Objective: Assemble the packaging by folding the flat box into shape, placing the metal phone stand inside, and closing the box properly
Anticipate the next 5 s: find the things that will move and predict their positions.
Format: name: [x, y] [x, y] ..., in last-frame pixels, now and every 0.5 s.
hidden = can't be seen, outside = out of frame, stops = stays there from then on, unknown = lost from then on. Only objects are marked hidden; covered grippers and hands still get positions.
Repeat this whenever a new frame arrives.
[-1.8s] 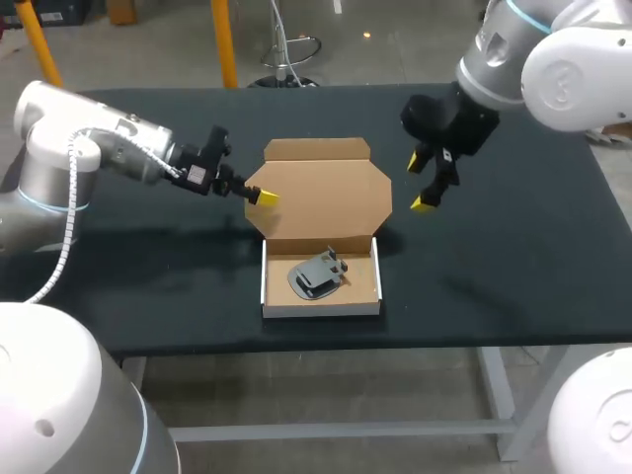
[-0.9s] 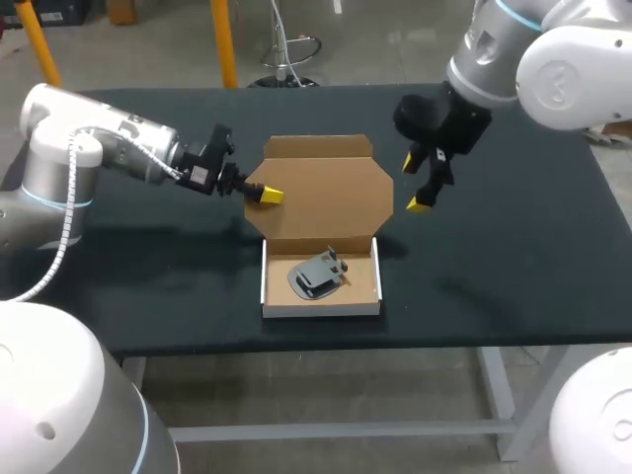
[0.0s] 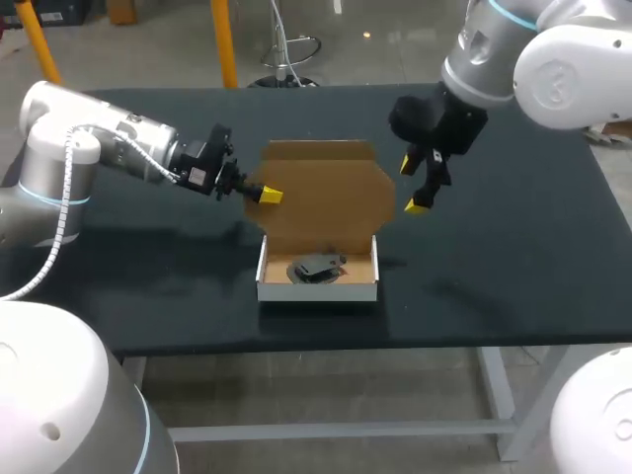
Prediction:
white cardboard box: [319, 221] [318, 226] [317, 228] [317, 229] [317, 231] [317, 232] [318, 235] stops
robot's left gripper: [274, 194] [273, 195] [273, 194] [275, 195] [274, 195] [272, 199] [271, 203] [269, 207] stops
robot's right gripper: [412, 186] [411, 186] [411, 186] [411, 185] [409, 178] [407, 175] [406, 173] [403, 167] [396, 148] [362, 113] [324, 121]

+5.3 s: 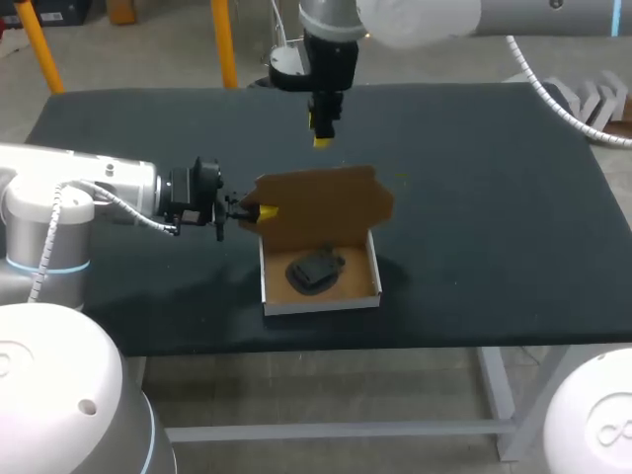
robot's right gripper: [319, 130] [317, 145] [319, 159] [321, 169] [321, 176] [319, 179] [313, 184] [310, 183] [318, 155] [335, 134] [336, 138]

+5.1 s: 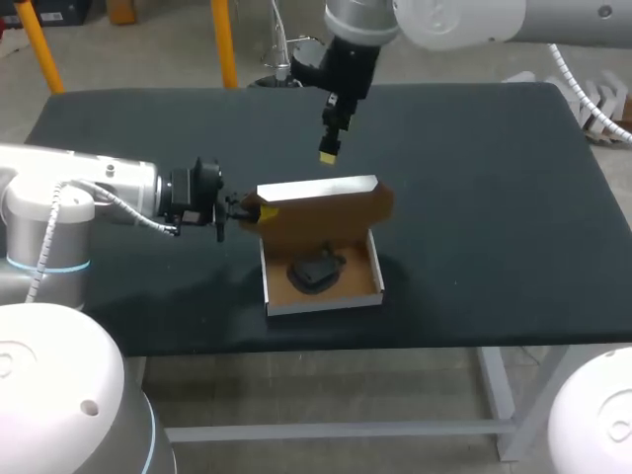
white cardboard box: [320, 244] [320, 248] [319, 252] [319, 255] [320, 258] [320, 264] stops
robot's left gripper: [270, 208] [268, 210] [270, 218] [271, 222] [271, 224] [270, 234] [271, 239] stops
robot's right gripper: [338, 139] [349, 142] [355, 152] [366, 160] [376, 167] [389, 182] [389, 188] [388, 214] [384, 222] [384, 229] [384, 231]

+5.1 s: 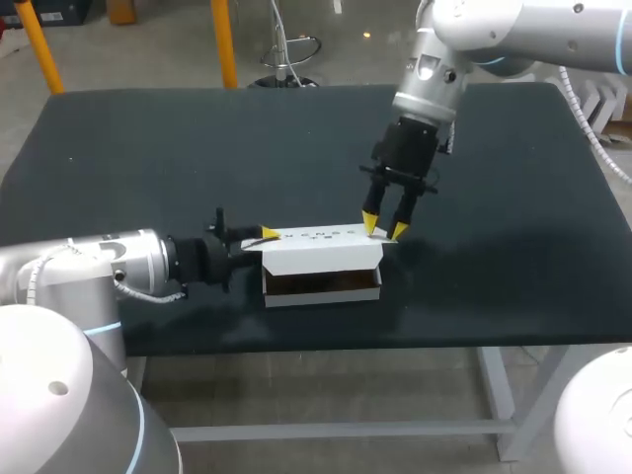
robot's left gripper: [272, 242] [263, 245] [234, 256] [208, 240] [216, 233] [225, 209] [241, 201] [245, 193] stops

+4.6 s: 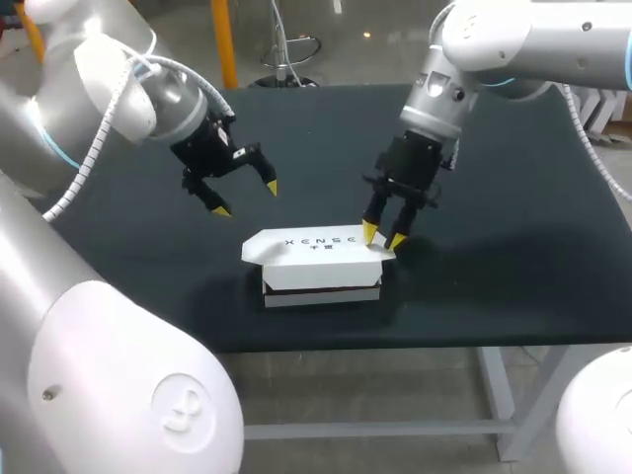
robot's left gripper: [248, 197] [247, 196] [256, 214] [258, 235] [263, 243] [265, 248] stops
robot's right gripper: [383, 242] [383, 242] [382, 241] [382, 242] [381, 243] [381, 244] [382, 250] [382, 252] stops

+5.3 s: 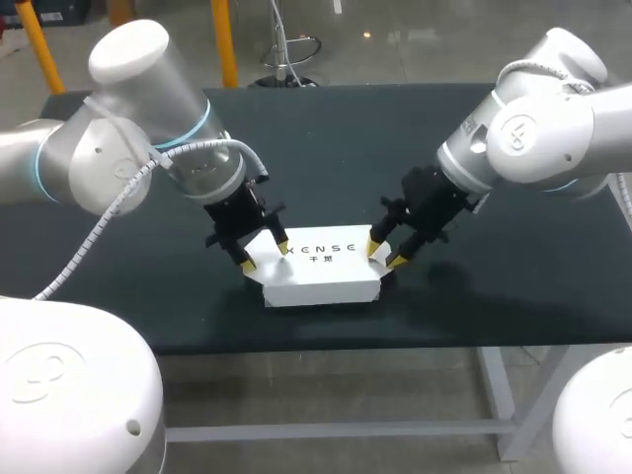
robot's left gripper: [264, 255] [265, 258] [265, 267] stops
robot's right gripper: [384, 257] [383, 260] [383, 263] [381, 266] [380, 267] [378, 268] [377, 269] stops

